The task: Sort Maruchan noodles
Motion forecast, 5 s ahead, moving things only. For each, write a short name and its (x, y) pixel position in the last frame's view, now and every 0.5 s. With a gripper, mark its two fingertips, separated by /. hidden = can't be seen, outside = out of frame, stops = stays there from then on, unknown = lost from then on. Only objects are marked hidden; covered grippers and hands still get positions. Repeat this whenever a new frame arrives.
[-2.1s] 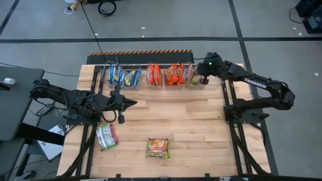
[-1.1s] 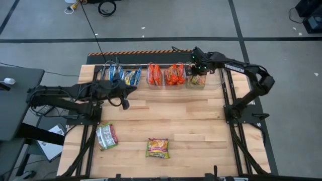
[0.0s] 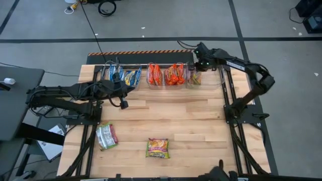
pink and green noodle packet: (157, 148) (157, 148) (157, 148) (157, 148) (157, 148) (157, 148) (157, 148) (157, 148) hidden hidden (204, 73)
robot's left gripper: (135, 88)/(135, 89) (135, 88)/(135, 88) (135, 87)/(135, 87) (135, 95)/(135, 95) (133, 110)/(133, 110) (131, 127)/(131, 128) (131, 127)/(131, 127) (132, 124)/(132, 125) (132, 124)/(132, 124) (133, 121)/(133, 122) (138, 103)/(138, 104)
robot's right gripper: (196, 70)/(196, 70) (194, 74)/(194, 74) (196, 75)/(197, 75) (196, 73)/(198, 73) (174, 120)/(175, 118) (167, 163)/(167, 159) (160, 162)/(159, 157) (158, 161)/(155, 157) (158, 156)/(156, 153) (156, 141)/(156, 141) (183, 84)/(183, 84)

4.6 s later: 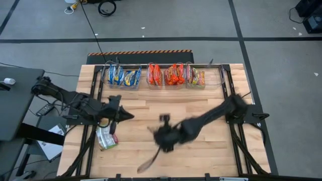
pink and green noodle packet: hidden (204, 73) (206, 73) (207, 74) (208, 77) (208, 78) (208, 78) (208, 78) (209, 78) (208, 78) (206, 77)
robot's left gripper: (134, 118)/(134, 119) (138, 101)/(138, 102) (139, 91)/(139, 92) (144, 77)/(144, 77) (142, 76)/(142, 77) (134, 74)/(134, 75) (127, 85)/(127, 85) (124, 84)/(124, 84) stops
robot's right gripper: (157, 133)/(157, 133) (193, 76)/(193, 76) (203, 70)/(203, 70) (204, 71)/(204, 70) (203, 75)/(205, 73) (194, 76)/(198, 76) (195, 75)/(196, 75) (195, 74)/(195, 74) (200, 73)/(203, 73) (204, 80)/(208, 79) (203, 75)/(203, 75)

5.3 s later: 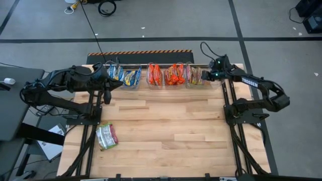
pink, green and white noodle packet: (107, 136) (107, 136) (107, 136) (107, 136) hidden (139, 117) (147, 117) (146, 117) (146, 117) (168, 96) (176, 100)
robot's left gripper: (123, 83)/(124, 83) (124, 82)/(124, 83) (111, 106)/(111, 106) (101, 139)/(101, 139) (98, 141)/(98, 141) (140, 122)/(140, 122) (131, 127)/(131, 127) (119, 136)/(119, 136) (115, 121)/(116, 121) (118, 91)/(119, 92) (121, 89)/(122, 89)
robot's right gripper: (201, 77)/(201, 77) (202, 78)/(203, 78) (200, 68)/(203, 68) (187, 77)/(189, 75) (184, 90)/(185, 87) (178, 103)/(178, 99) (158, 110)/(160, 105) (146, 112)/(147, 108) (147, 113)/(147, 112) (167, 92)/(167, 92) (176, 99)/(176, 99)

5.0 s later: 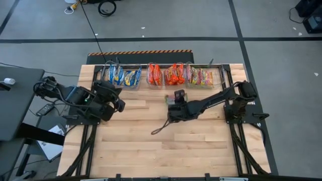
pink, green and white noodle packet: (176, 100) (175, 117) (175, 124) (175, 124) (180, 119) (198, 97) (216, 72) (217, 75) stops
robot's left gripper: (121, 89)/(122, 89) (127, 98)/(127, 98) (128, 101)/(129, 101) (129, 104)/(129, 104) (128, 102)/(129, 102) (129, 94)/(129, 95) (140, 96)/(141, 97) (138, 93)/(138, 94) (131, 76)/(131, 77) (140, 92)/(140, 92) (134, 95)/(134, 95)
robot's right gripper: (176, 99)/(176, 99) (177, 128)/(177, 127) (183, 133)/(180, 127) (182, 133)/(180, 128) (182, 129)/(180, 126) (188, 96)/(188, 96) (217, 68)/(217, 68) (216, 72)/(217, 72) (218, 76)/(222, 76) (197, 84)/(199, 81) (189, 99)/(189, 96)

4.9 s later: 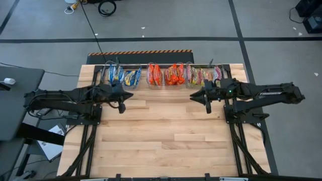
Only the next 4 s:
robot's left gripper: (133, 95)/(133, 95) (130, 94)/(130, 94) (126, 98)/(126, 98) (126, 103)/(126, 103) (126, 104)/(126, 105) (126, 108)/(126, 108) stops
robot's right gripper: (190, 99)/(190, 96) (190, 100)/(189, 96) (194, 104)/(194, 101) (199, 106)/(198, 103) stops

